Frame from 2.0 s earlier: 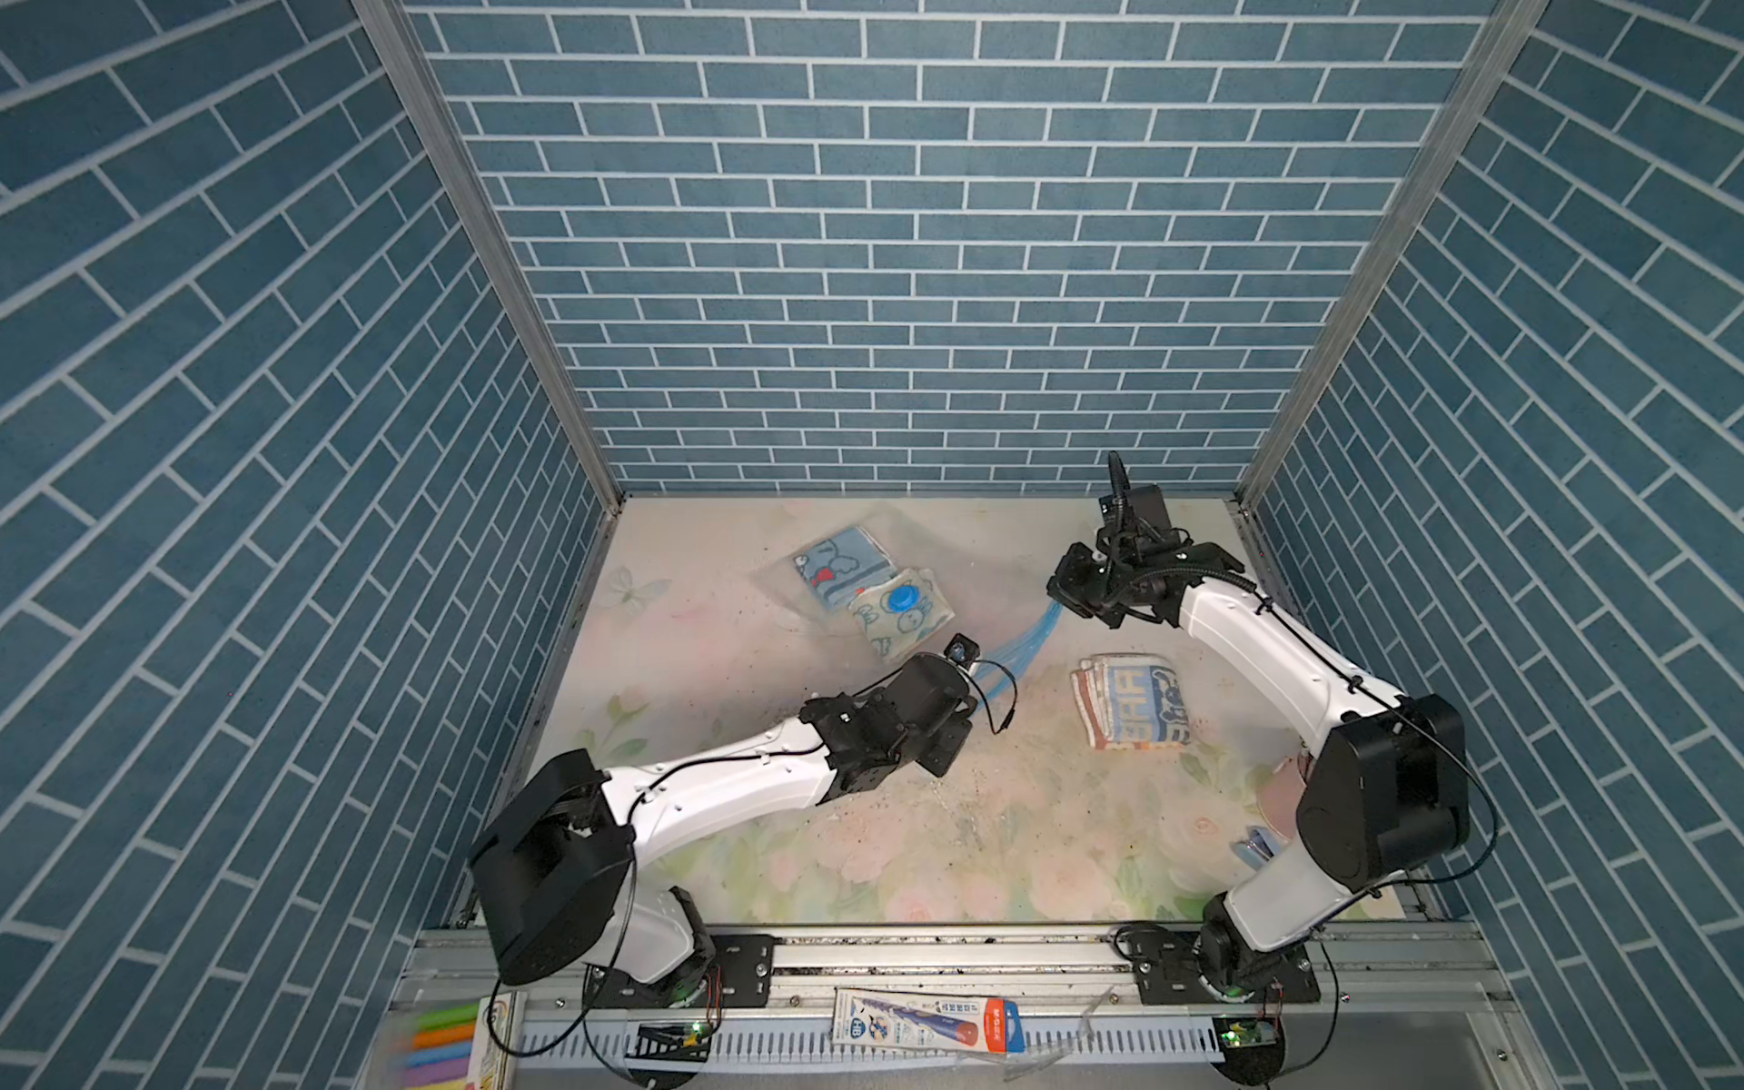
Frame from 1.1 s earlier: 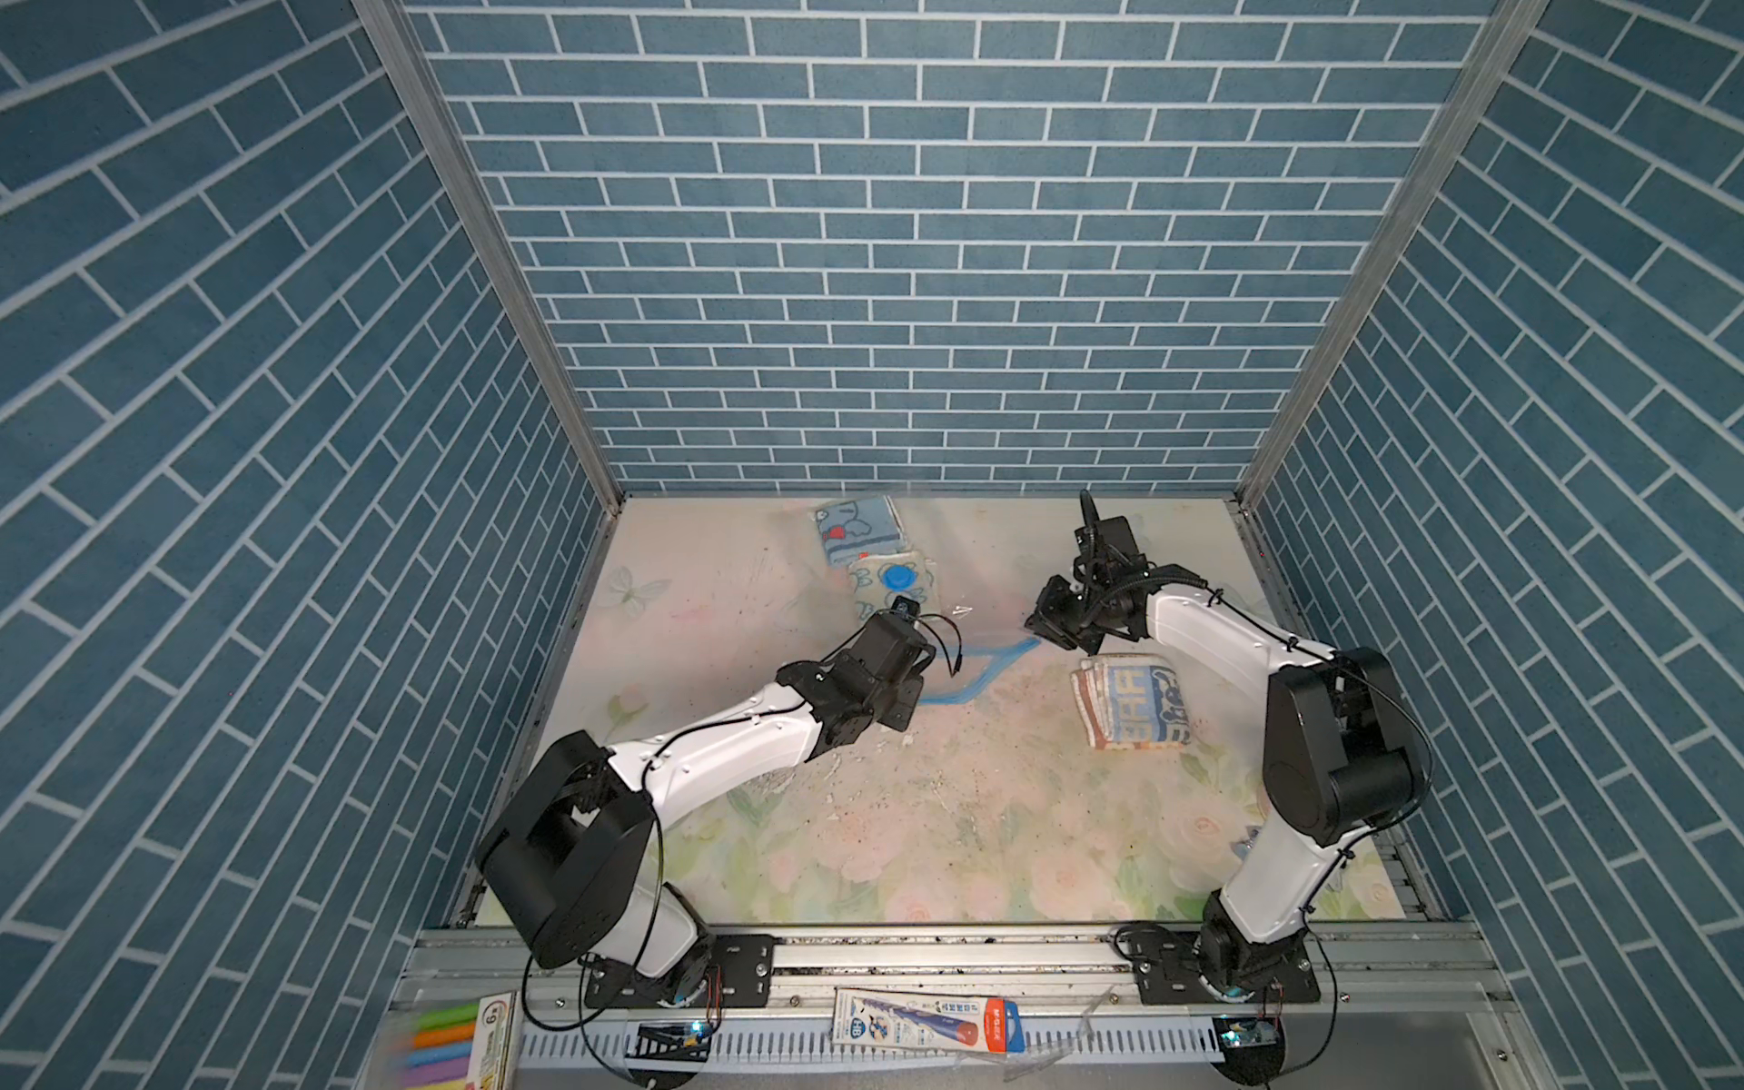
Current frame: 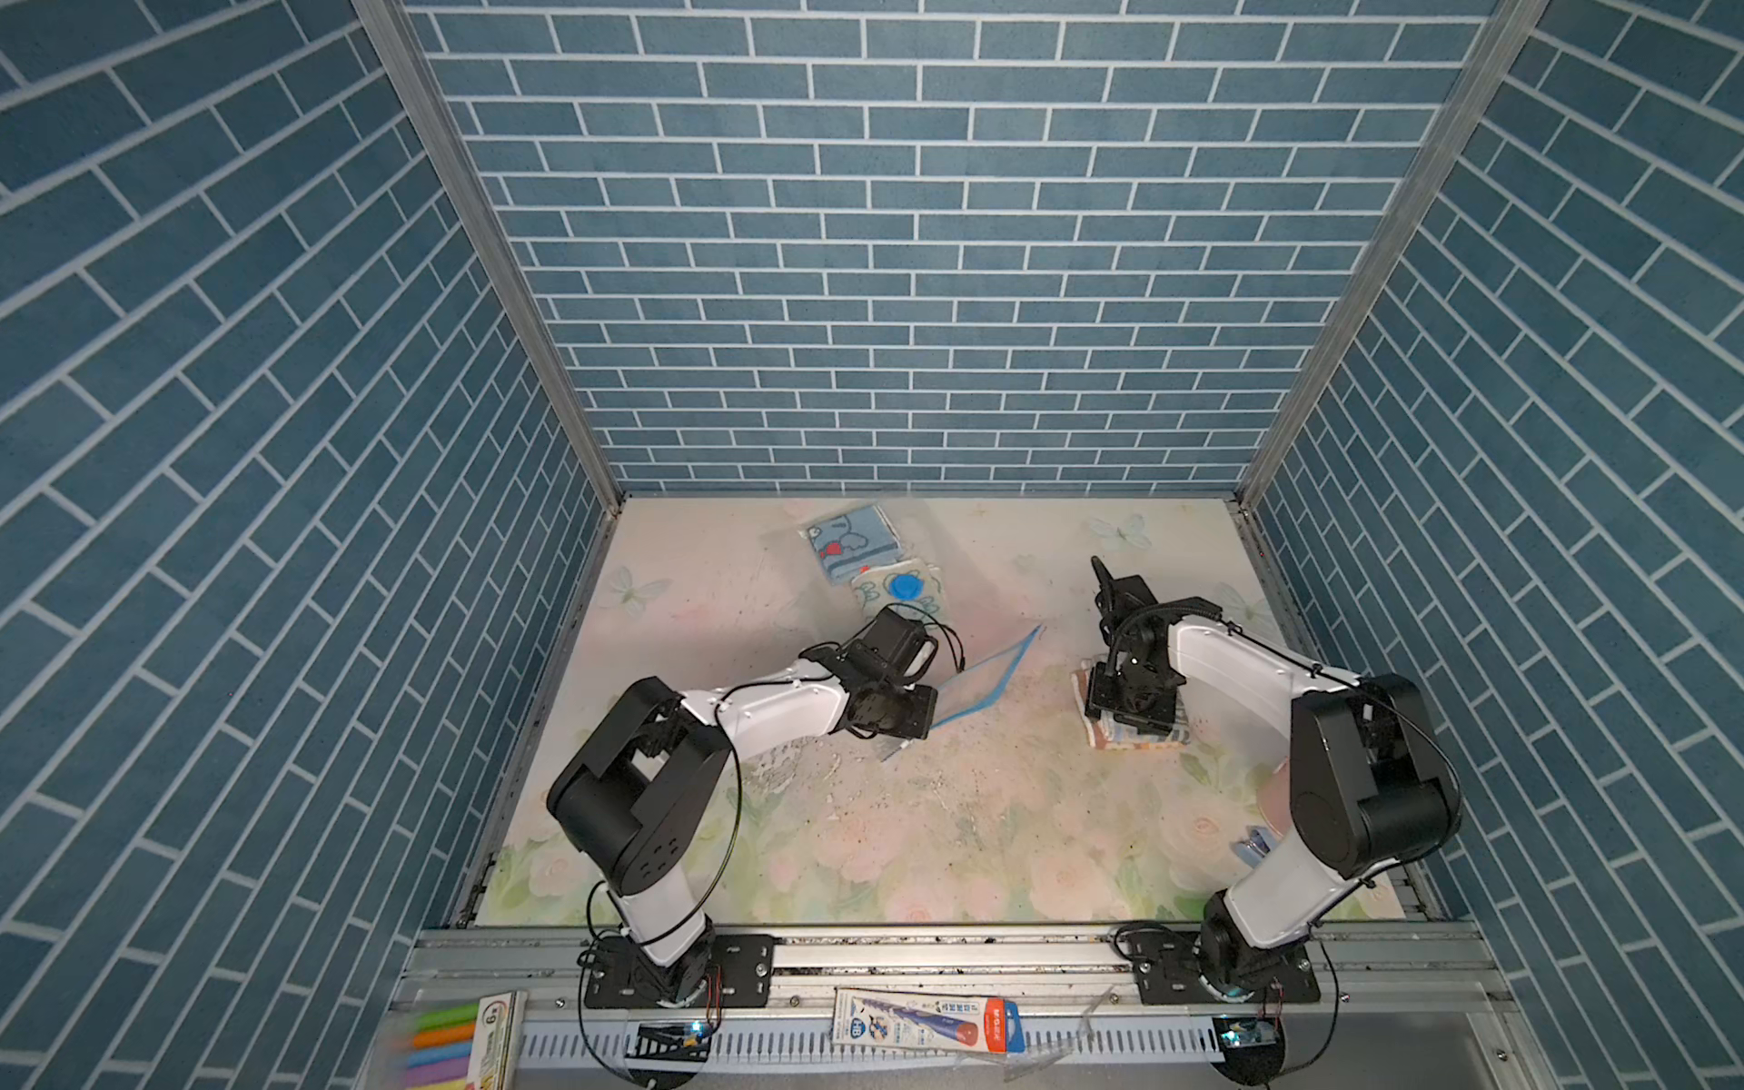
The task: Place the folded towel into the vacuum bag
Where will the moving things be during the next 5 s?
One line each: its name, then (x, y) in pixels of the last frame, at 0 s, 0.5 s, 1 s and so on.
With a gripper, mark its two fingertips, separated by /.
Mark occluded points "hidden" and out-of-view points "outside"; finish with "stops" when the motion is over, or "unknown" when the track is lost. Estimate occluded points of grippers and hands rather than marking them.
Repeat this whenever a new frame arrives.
clear vacuum bag with blue zipper: (910, 616) (908, 614) (902, 605) (894, 599) (894, 599) (894, 599) (894, 599) (898, 594) (905, 586) (913, 580) (921, 577)
folded towel with orange lettering: (1131, 703) (1126, 699) (1104, 706) (1098, 708) (1101, 708) (1100, 709) (1088, 717) (1066, 645) (1046, 602) (1032, 604) (1022, 596)
robot's left gripper: (922, 719)/(923, 720) (918, 715)/(920, 715) (909, 702)/(910, 702) (885, 685)/(886, 685) (883, 683)/(884, 683) (883, 684)/(884, 684) (883, 684)/(884, 684) (882, 670)/(883, 670) (883, 632)/(885, 632) (894, 622)/(895, 622) (922, 620)/(923, 620)
robot's right gripper: (1094, 719)/(1137, 730) (1079, 708)/(1121, 714) (1058, 728)/(1097, 727) (1040, 690)/(1085, 687) (1042, 716)/(1087, 712) (1053, 716)/(1081, 714) (1064, 713)/(1070, 713) (1060, 621)/(1064, 623) (1049, 597)/(1051, 600) (1047, 598)/(1047, 602) (1036, 584)/(1035, 589)

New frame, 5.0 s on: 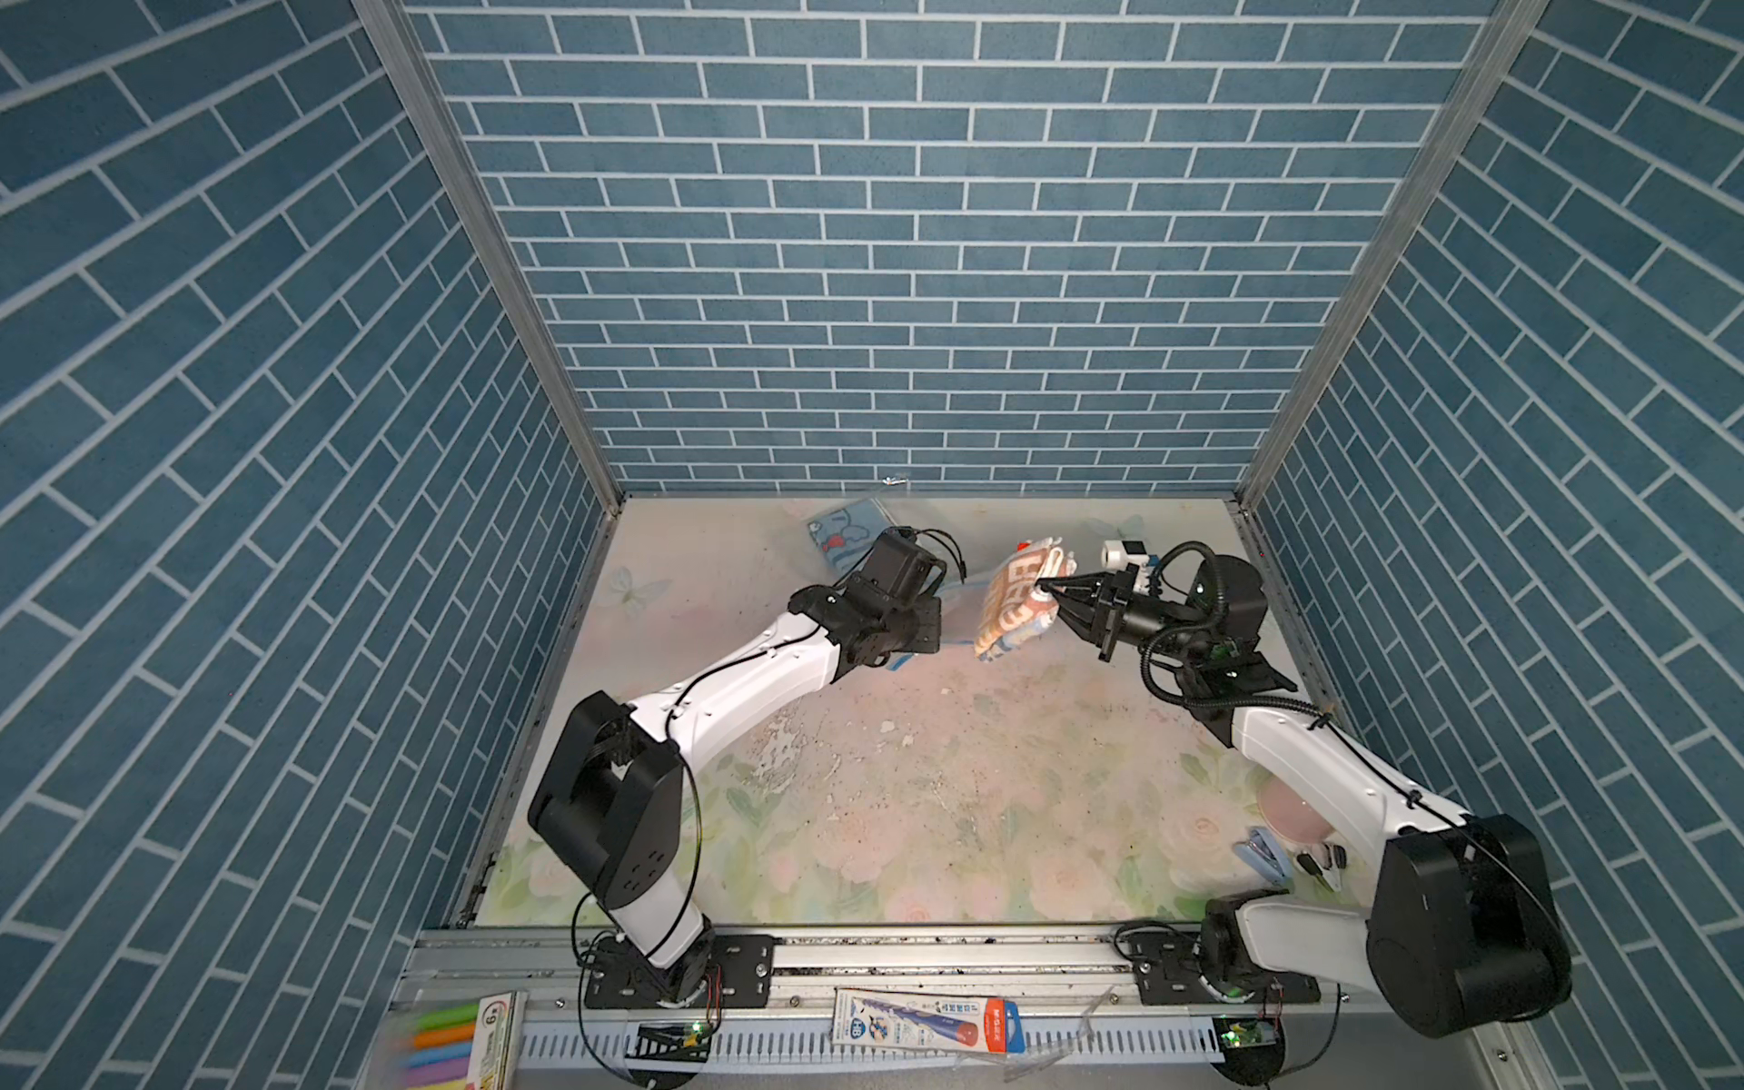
folded towel with orange lettering: (1022, 597) (1018, 592) (1006, 564) (1006, 564) (1006, 567) (1000, 569) (1003, 580) (997, 588) (988, 593) (984, 601) (976, 632)
robot's left gripper: (921, 620)/(923, 620) (931, 604)/(933, 604) (941, 608)/(943, 608) (952, 597)/(953, 597) (953, 593)/(954, 593) (953, 592)/(954, 592) (953, 586)/(954, 586) (953, 585)/(954, 585) (953, 585)/(954, 585) (946, 585)/(947, 585) (924, 621)/(926, 621)
robot's right gripper: (1037, 584)/(1036, 589) (1036, 578)/(1035, 583) (1021, 543)/(1019, 548) (1005, 547)/(1004, 552) (1014, 556)/(1013, 561) (996, 571)/(996, 575) (1004, 583)/(1005, 587) (998, 583)/(1001, 591) (999, 588)/(1008, 607) (1008, 572)/(1019, 589) (1060, 579)/(1077, 603)

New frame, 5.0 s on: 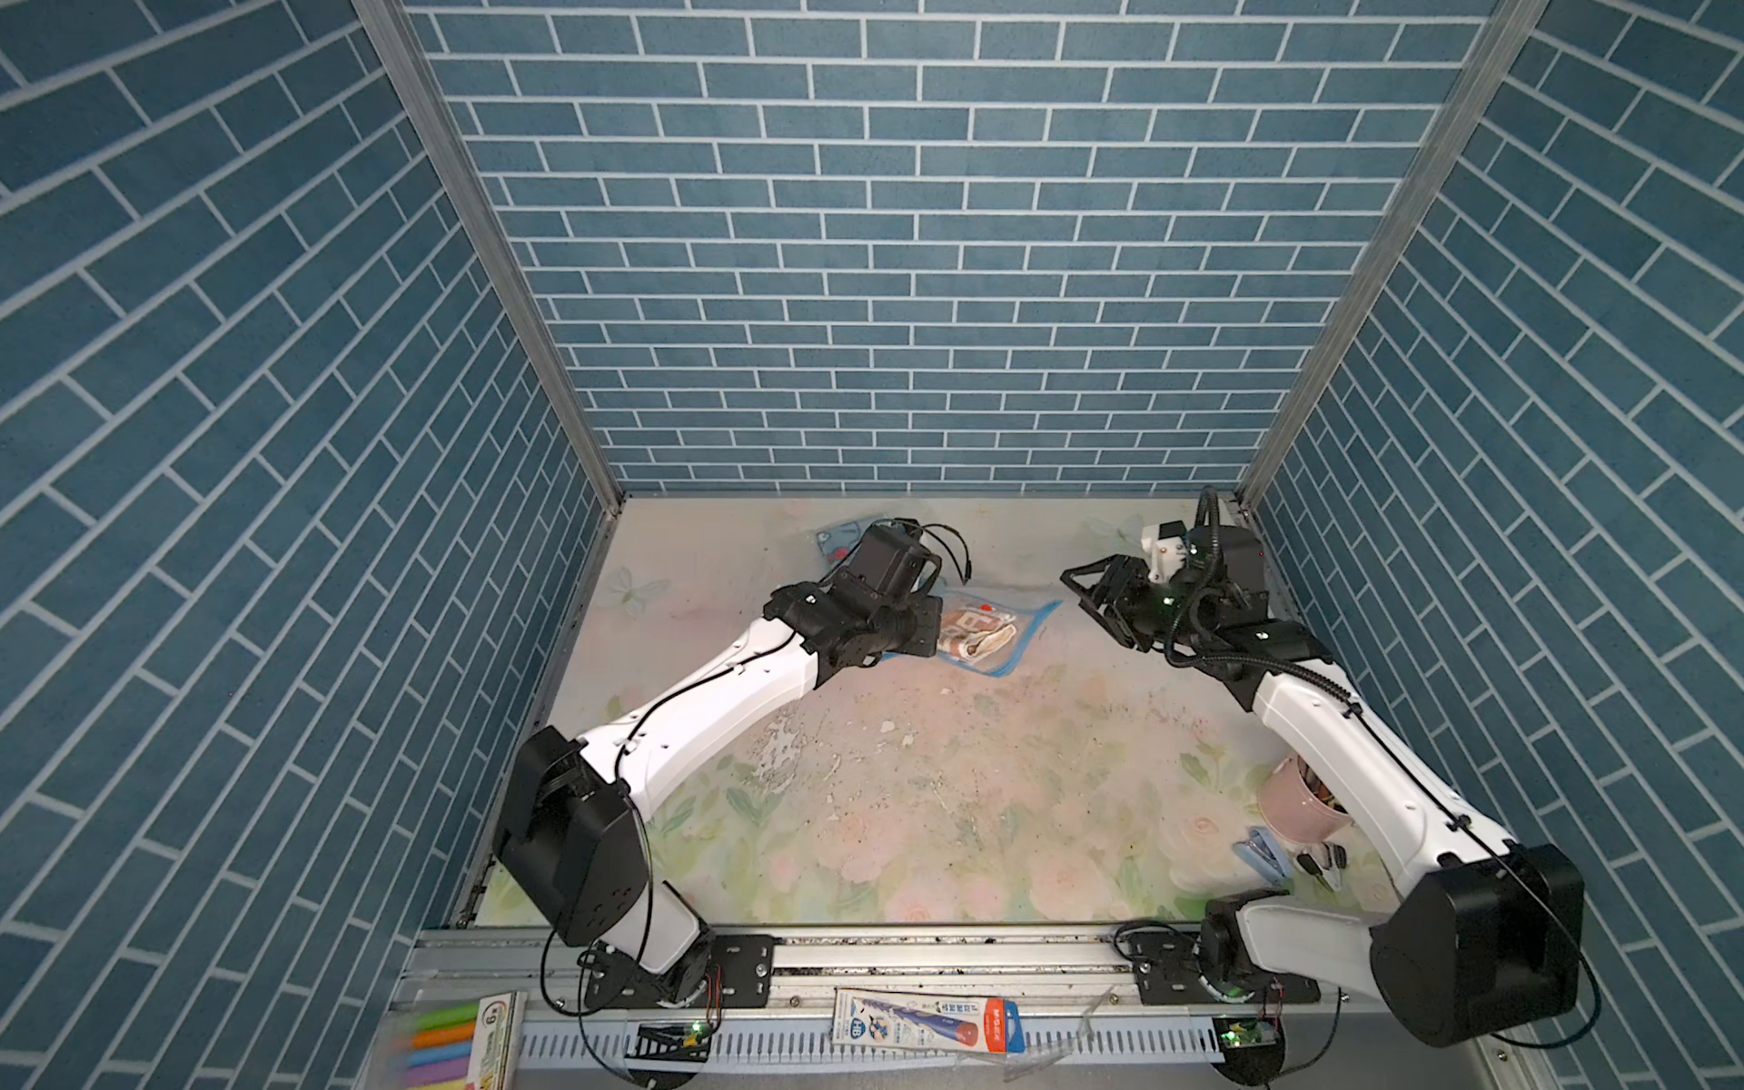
clear vacuum bag with blue zipper: (932, 591) (932, 594) (932, 596) (939, 593) (940, 588) (942, 603) (950, 634) (954, 649) stops
folded towel with orange lettering: (976, 632) (974, 635) (973, 637) (969, 631) (954, 622) (945, 641) (949, 683) (951, 703) stops
robot's left gripper: (925, 619)/(927, 619) (923, 623)/(924, 624) (920, 626)/(922, 626) (911, 635)/(913, 635) (906, 625)/(907, 625) (897, 615)/(904, 617) (855, 670)/(903, 687) (824, 685)/(878, 684) (842, 707)/(885, 699) (845, 733)/(887, 723) (850, 732)/(906, 717)
robot's right gripper: (1063, 576)/(1080, 600) (1041, 601)/(1055, 623) (1043, 609)/(1043, 610) (1049, 560)/(1049, 560) (1050, 559)/(1051, 559) (1045, 571)/(1045, 571) (1076, 657)/(1076, 658) (1110, 662)/(1134, 680) (1019, 693)/(1030, 698) (1024, 713)/(1037, 719) (1033, 641)/(1067, 662)

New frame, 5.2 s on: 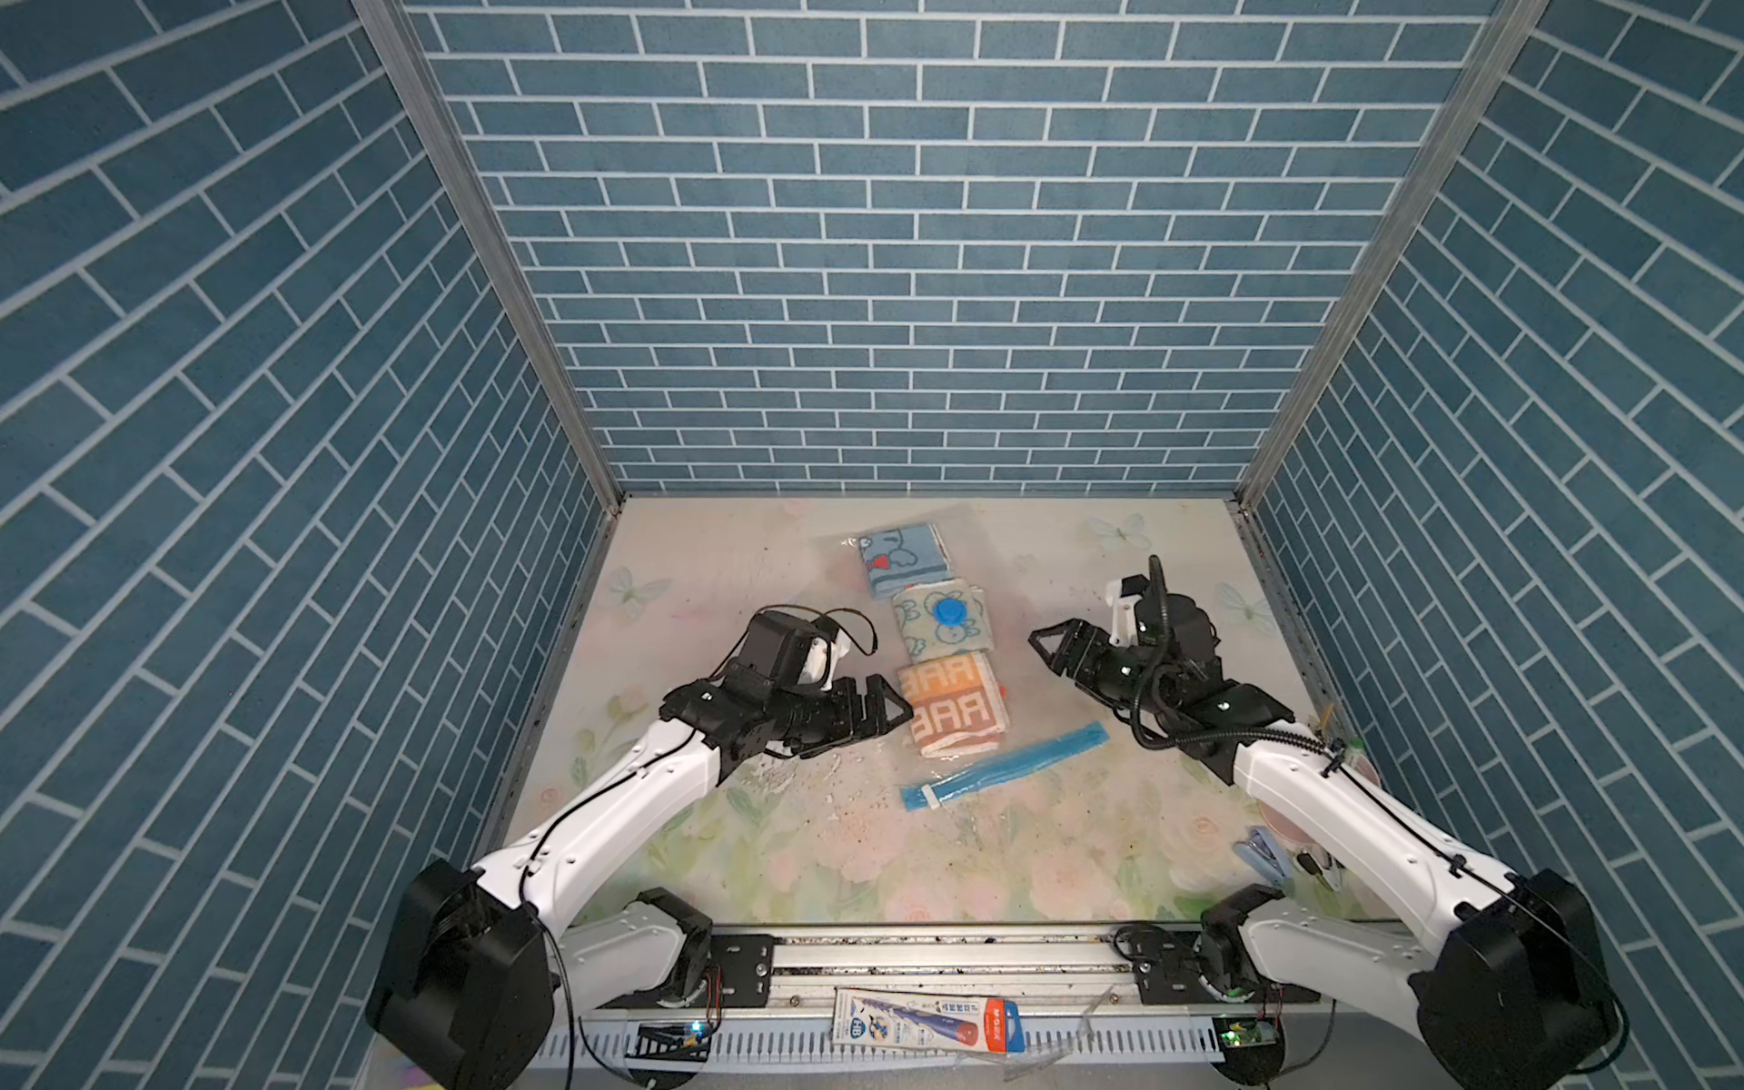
clear vacuum bag with blue zipper: (954, 649) (954, 649) (954, 649) (954, 649) (954, 649) (954, 649) (948, 651) (907, 664) (869, 657) stops
folded towel with orange lettering: (951, 703) (951, 703) (951, 703) (951, 703) (951, 703) (951, 703) (947, 705) (919, 716) (891, 708) stops
robot's left gripper: (858, 731)/(911, 713) (843, 789)/(887, 765) (838, 820)/(874, 781) (847, 817)/(886, 781) (869, 740)/(898, 707) (867, 674)/(889, 652) (861, 665)/(862, 664) (820, 705)/(821, 704) (795, 692)/(802, 686) (793, 755)/(822, 732) (837, 844)/(866, 816)
robot's right gripper: (1031, 638)/(1061, 659) (1010, 725)/(1040, 743) (1017, 735)/(1045, 758) (1043, 738)/(1073, 765) (1062, 717)/(1093, 748) (1054, 735)/(1087, 764) (1049, 743)/(1083, 771) (1015, 716)/(1047, 738) (987, 687)/(1019, 707) (990, 714)/(1021, 736) (941, 745)/(970, 764)

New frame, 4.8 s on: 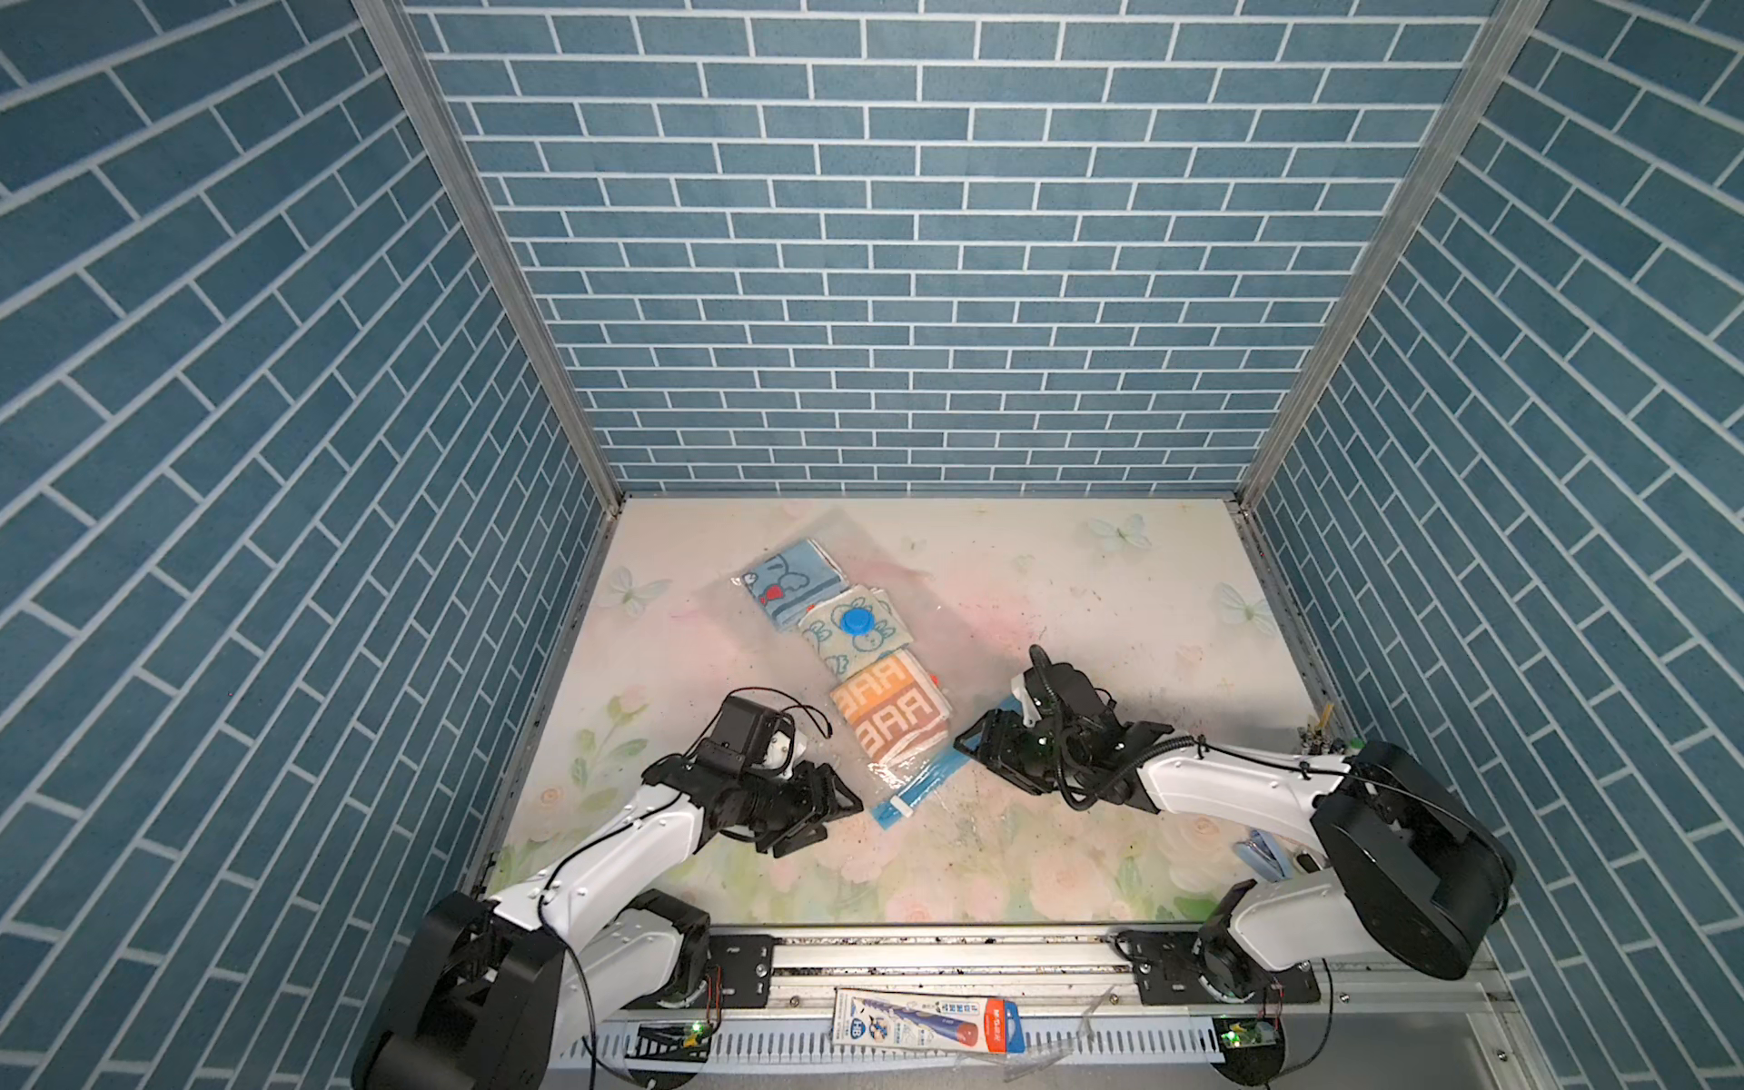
clear vacuum bag with blue zipper: (869, 657) (869, 657) (869, 657) (864, 650) (861, 646) (847, 621) stops
folded towel with orange lettering: (891, 708) (891, 708) (889, 707) (880, 699) (875, 695) (861, 668) stops
robot's left gripper: (828, 832)/(861, 808) (852, 833)/(879, 804) (869, 821)/(892, 792) (865, 789)/(883, 761) (849, 794)/(867, 765) (827, 774)/(843, 744) (838, 773)/(854, 744) (868, 762)/(878, 742) (869, 756)/(877, 738) (864, 765)/(872, 752) (874, 760)/(877, 755)
robot's right gripper: (955, 744)/(985, 764) (929, 743)/(956, 761) (928, 751)/(941, 761) (906, 740)/(908, 742) (902, 736)/(904, 737) (884, 701)/(886, 703) (895, 717)/(914, 733) (918, 734)/(937, 751) stops

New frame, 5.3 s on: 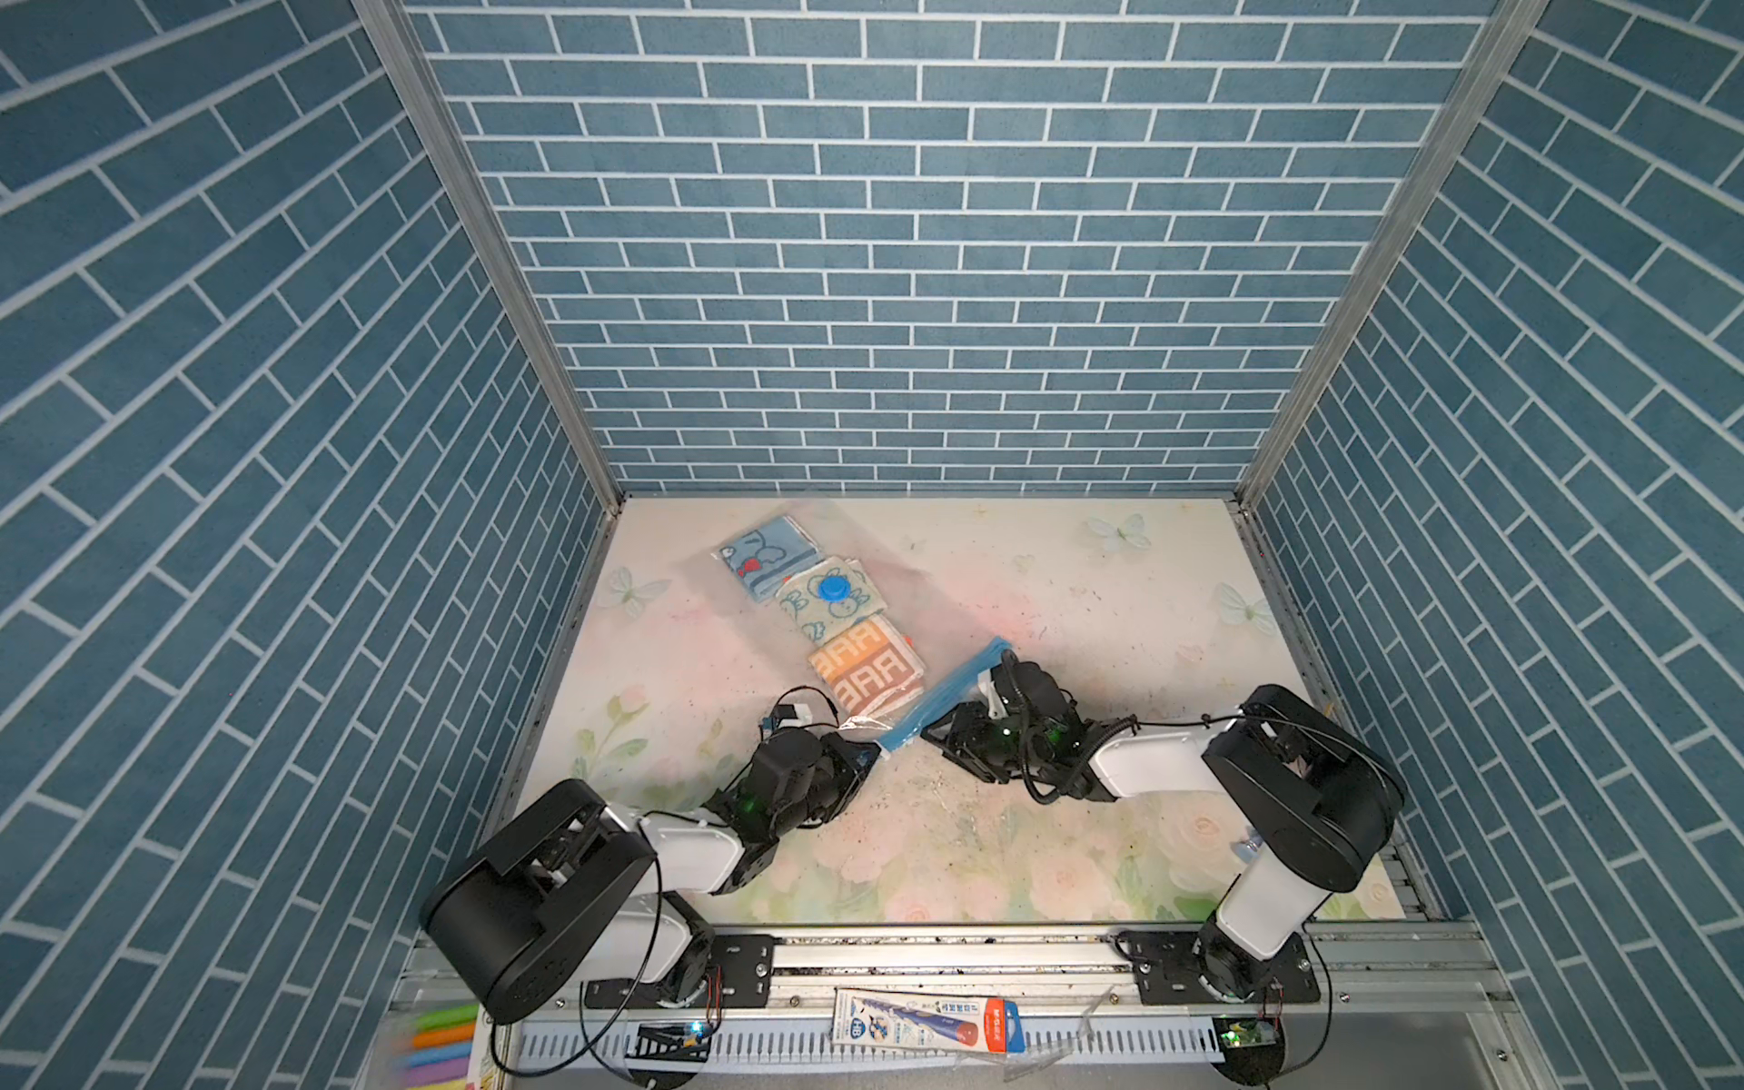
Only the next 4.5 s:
robot's left gripper: (876, 754)/(879, 749) (874, 750)/(877, 745) (876, 751)/(877, 750) (890, 740)/(891, 739) (905, 751)/(906, 750) stops
robot's right gripper: (923, 734)/(942, 752) (923, 735)/(943, 753) (924, 727)/(942, 747) (911, 722)/(922, 747) (899, 731)/(908, 754) (904, 728)/(908, 740) (913, 730)/(915, 738) stops

